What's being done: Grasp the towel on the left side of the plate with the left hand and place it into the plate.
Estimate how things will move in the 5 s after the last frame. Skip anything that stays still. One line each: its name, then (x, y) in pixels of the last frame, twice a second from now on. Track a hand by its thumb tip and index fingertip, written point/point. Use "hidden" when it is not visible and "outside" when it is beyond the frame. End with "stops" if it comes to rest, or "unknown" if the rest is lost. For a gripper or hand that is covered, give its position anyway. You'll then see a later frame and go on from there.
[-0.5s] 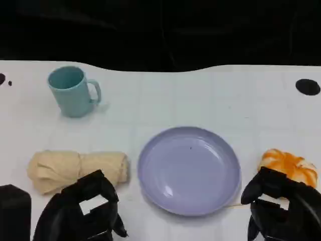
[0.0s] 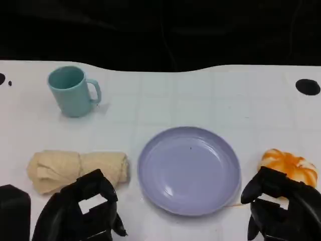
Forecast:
rolled beige towel: (78, 171) (78, 171) (78, 171) (78, 171) (78, 171) (77, 170) (77, 168) (77, 164) (95, 142) (139, 133) (173, 144)
left black robot hand: (125, 235)/(116, 200) (125, 219)/(113, 174) (124, 203)/(111, 147) (104, 190)/(99, 126) (82, 185)/(92, 129) (74, 183)/(87, 143) (74, 181)/(86, 150) (78, 177)/(85, 145) (99, 157)/(102, 122) (139, 150)/(146, 112) (167, 160)/(182, 120)
right black robot hand: (250, 239)/(243, 203) (247, 239)/(240, 203) (244, 240)/(237, 203) (243, 239)/(236, 203) (243, 239)/(236, 202) (243, 239)/(236, 202) (243, 239)/(236, 202) stops

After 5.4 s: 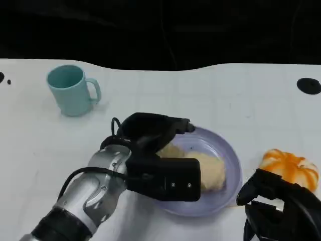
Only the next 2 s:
left black robot hand: (168, 172)/(195, 129) (165, 171)/(185, 117) (160, 173)/(172, 122) (138, 201)/(146, 171) (128, 234)/(123, 203)

